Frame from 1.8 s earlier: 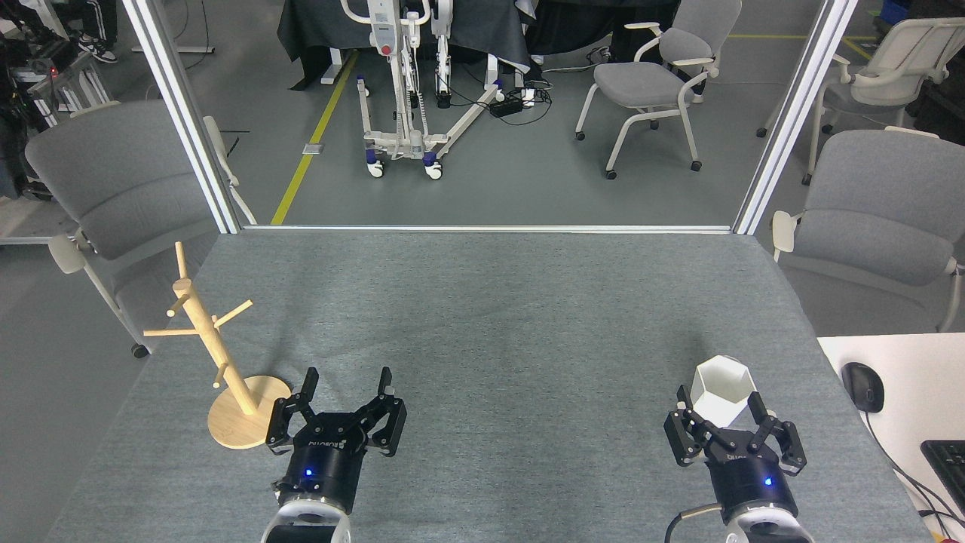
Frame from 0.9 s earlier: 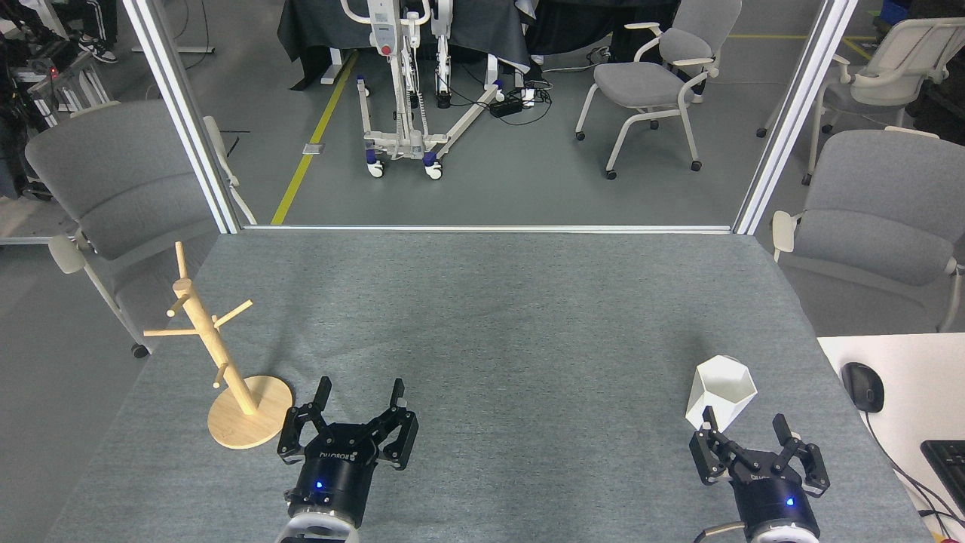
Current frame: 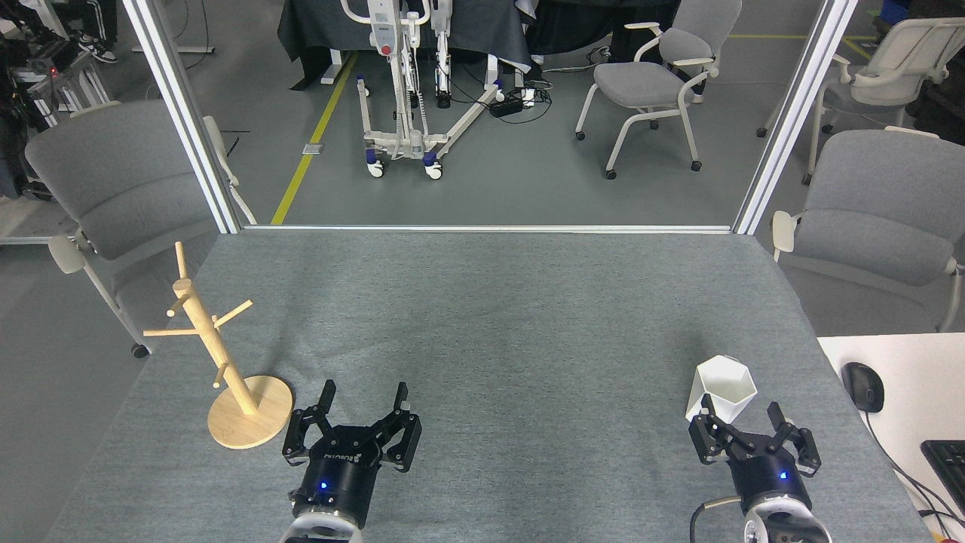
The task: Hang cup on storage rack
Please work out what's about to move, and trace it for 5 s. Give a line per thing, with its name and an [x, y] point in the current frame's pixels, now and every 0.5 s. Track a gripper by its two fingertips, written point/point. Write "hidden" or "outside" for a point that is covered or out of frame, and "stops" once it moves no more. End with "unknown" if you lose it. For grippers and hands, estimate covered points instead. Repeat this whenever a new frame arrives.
white hexagonal cup: [719, 394] [719, 394] [719, 394] [719, 394] [719, 394] [719, 394] [721, 381] [740, 345] [727, 302] [680, 288] [627, 302]
robot's left gripper: [338, 380]/[403, 383] [349, 380]/[414, 384] [355, 380]/[420, 385] [355, 382]/[420, 387] [353, 382]/[418, 387] [350, 384]/[416, 389] [356, 384]/[421, 389] [361, 381]/[426, 389] [563, 431]/[618, 491] [588, 394]/[638, 450] [541, 322]/[593, 365]
robot's right gripper: [772, 407]/[710, 401] [766, 400]/[705, 393] [765, 394]/[705, 387] [758, 389]/[700, 383] [750, 377]/[693, 370] [748, 383]/[692, 376] [723, 376]/[705, 374] [763, 318]/[743, 315] [747, 298]/[725, 290] [700, 267]/[680, 261] [631, 290]/[613, 287]

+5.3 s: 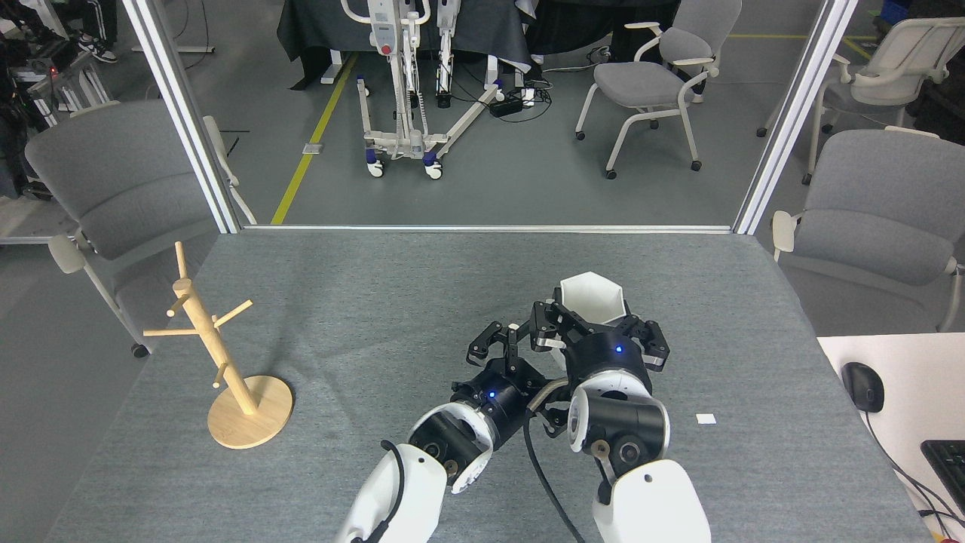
white hexagonal cup: [588, 317] [558, 323] [552, 332] [547, 341] [539, 358] [425, 411] [240, 486] [83, 416] [88, 376] [136, 357] [163, 362]
robot's left gripper: [541, 323]/[593, 366] [544, 323]/[595, 363] [567, 338]/[567, 338] [561, 349]/[561, 349] [551, 361]/[551, 361] [458, 420]/[458, 420] [265, 489]/[265, 489] [101, 411]/[101, 411] [103, 371]/[103, 371] [148, 356]/[148, 356] [168, 359]/[174, 360]
robot's right gripper: [601, 300]/[583, 297] [568, 308]/[554, 305] [568, 324]/[539, 317] [577, 344]/[510, 332] [591, 300]/[521, 286] [719, 275]/[651, 264] [794, 373]/[727, 374] [785, 384]/[717, 387] [754, 387]/[687, 385] stops

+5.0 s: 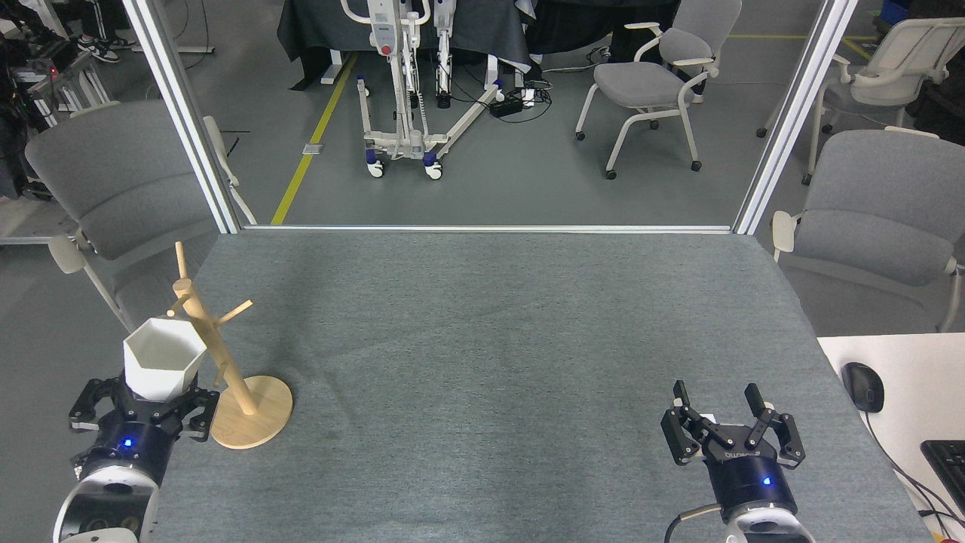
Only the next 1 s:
robot's left gripper: [167, 359]/[178, 361] [152, 382]/[221, 391] [188, 408]/[251, 416]

